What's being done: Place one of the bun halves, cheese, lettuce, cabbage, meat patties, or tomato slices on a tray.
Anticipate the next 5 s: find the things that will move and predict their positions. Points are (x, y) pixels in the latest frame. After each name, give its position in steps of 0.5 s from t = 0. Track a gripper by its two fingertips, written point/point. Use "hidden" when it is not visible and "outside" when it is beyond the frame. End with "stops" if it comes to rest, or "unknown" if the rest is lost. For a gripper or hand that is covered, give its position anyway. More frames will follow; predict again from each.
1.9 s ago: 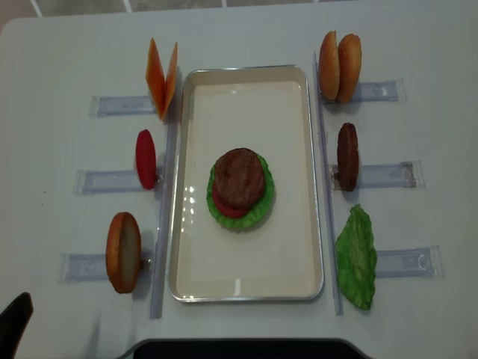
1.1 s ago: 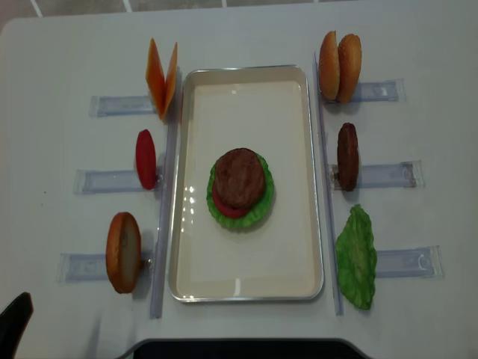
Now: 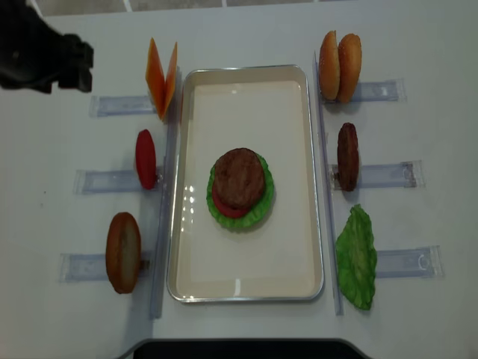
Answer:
orange cheese slice: (170, 80) (170, 80) (170, 80) (170, 80) (170, 80) (167, 82) (161, 83) (156, 111) (180, 129) (224, 115) (235, 140)
black gripper: (87, 91)/(47, 93) (126, 14)/(92, 16) (176, 28)/(143, 28) (189, 48)/(157, 49) (190, 75)/(164, 74) (174, 73)/(168, 72) (165, 74)/(158, 75) (157, 102)/(151, 104) (180, 120)/(174, 125) (222, 105)/(216, 111) (233, 130)/(228, 136)

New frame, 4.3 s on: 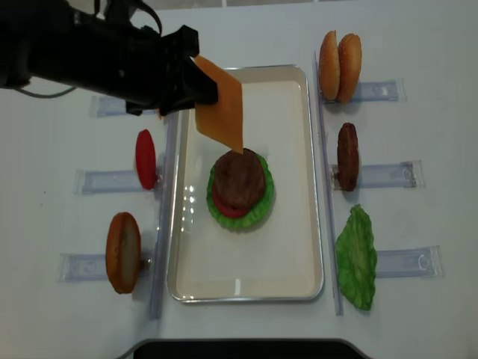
orange cheese slice: (219, 103) (230, 129) (241, 155) (243, 164) (240, 170) (235, 178) (233, 182) stops
black gripper: (217, 93)/(211, 100) (228, 119)/(223, 125) (240, 144)/(234, 150) (243, 153)/(237, 159) (242, 157)/(233, 164) (228, 149)/(207, 159) (187, 116)/(152, 129) (141, 95)/(100, 102) (95, 115)/(54, 119) (74, 196)/(43, 201) (52, 277)/(31, 283)

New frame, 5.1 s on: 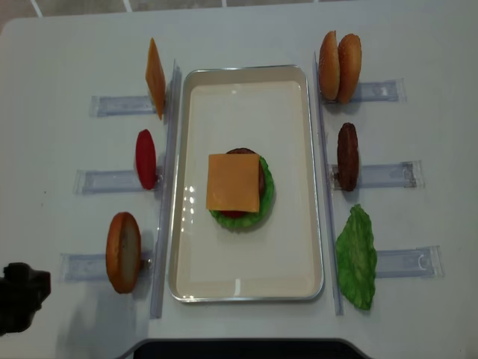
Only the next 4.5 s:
black gripper: (50, 280)/(25, 286) (34, 284)/(11, 291) (23, 288)/(0, 295) (23, 288)/(0, 295) (22, 288)/(0, 295) (19, 288)/(0, 294) (17, 287)/(0, 293) (14, 287)/(0, 292) (10, 287)/(0, 291) (6, 286)/(0, 290)

